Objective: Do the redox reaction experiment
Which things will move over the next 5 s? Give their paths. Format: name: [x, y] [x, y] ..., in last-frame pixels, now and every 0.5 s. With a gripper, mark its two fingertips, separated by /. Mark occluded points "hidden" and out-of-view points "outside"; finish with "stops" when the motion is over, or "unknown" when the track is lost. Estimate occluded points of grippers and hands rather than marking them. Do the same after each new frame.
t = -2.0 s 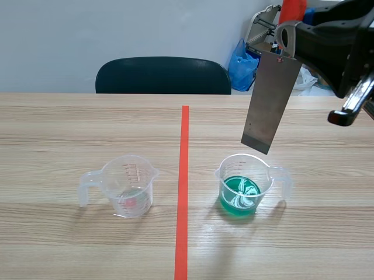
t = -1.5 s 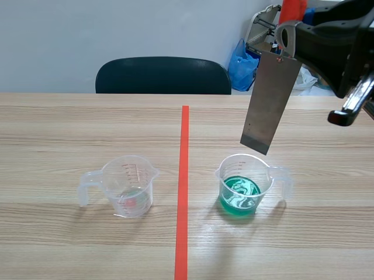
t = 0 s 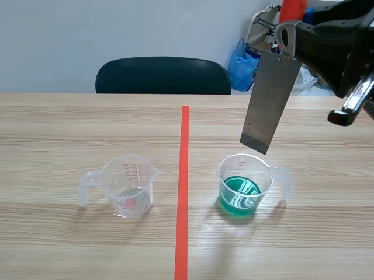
robot's left gripper: outside outside outside outside outside [119, 136]/[119, 136] [191, 145]/[191, 145] [209, 131]/[209, 131] [210, 131]/[210, 131] [209, 133]/[209, 133] [71, 128]/[71, 128]

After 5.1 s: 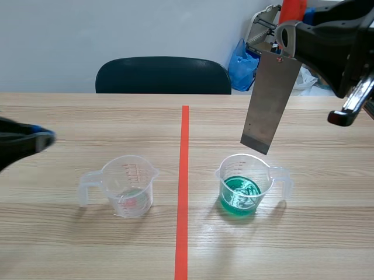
robot's left gripper: [25, 135]/[25, 135] outside outside outside outside stops

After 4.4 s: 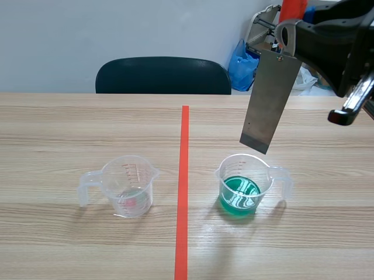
metal spatula with red handle: [275, 76] [275, 76] [275, 76] [275, 76] [227, 76] [156, 83] [118, 93] [107, 100] [108, 104] [106, 107] [105, 108]
robot's right gripper: [287, 25]/[288, 24] [287, 25]/[288, 24] [287, 25]/[288, 24] [286, 25]/[287, 24] [222, 22]/[223, 21] [141, 33]/[142, 31] [94, 46]/[95, 45] [95, 57]/[96, 56] [95, 57]/[96, 56] [90, 63]/[91, 62] [90, 63]/[91, 62]

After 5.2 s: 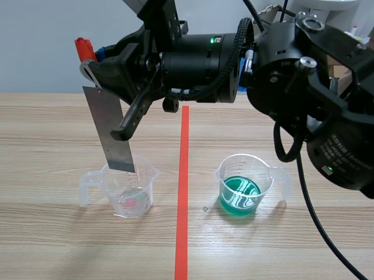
metal spatula with red handle: [105, 108] [105, 108] [105, 108] [105, 108] [105, 108] [103, 108] [110, 128] [117, 145] [120, 153] [120, 160] [118, 171]
robot's right gripper: [90, 63]/[91, 62] [90, 63]/[91, 62] [90, 63]/[91, 62] [90, 63]/[91, 62] [90, 63]/[91, 62] [91, 64]/[92, 63] [97, 93]/[98, 92] [105, 114]/[105, 113] [107, 121]/[108, 120] [110, 127]/[111, 126] [110, 127]/[111, 126]

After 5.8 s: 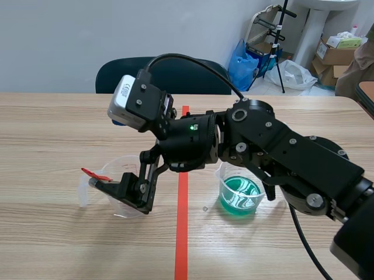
metal spatula with red handle: [113, 187] [113, 187] [113, 187] [113, 187] [113, 187] [113, 187] [113, 187] [113, 187] [113, 188] [114, 190] [114, 196]
robot's right gripper: [95, 175]/[117, 119] [95, 175]/[117, 119] [95, 175]/[117, 119] [95, 175]/[117, 119] [95, 175]/[117, 119] [95, 175]/[117, 119] [95, 175]/[117, 119] [95, 175]/[117, 119] [95, 175]/[117, 119] [92, 185]/[114, 128] [45, 214]/[75, 139]

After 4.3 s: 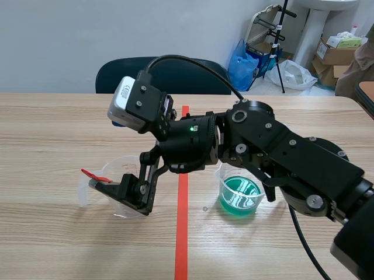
metal spatula with red handle: [113, 188] [114, 194] [115, 198] stops
robot's left gripper: outside outside outside outside outside outside/[7, 261] outside/[7, 213] outside outside stops
robot's right gripper: [95, 176]/[117, 120] [70, 211]/[95, 146] [60, 193]/[96, 117] [147, 135]/[190, 83] [217, 126]/[268, 82] [262, 141]/[314, 107] [266, 145]/[317, 109] stops

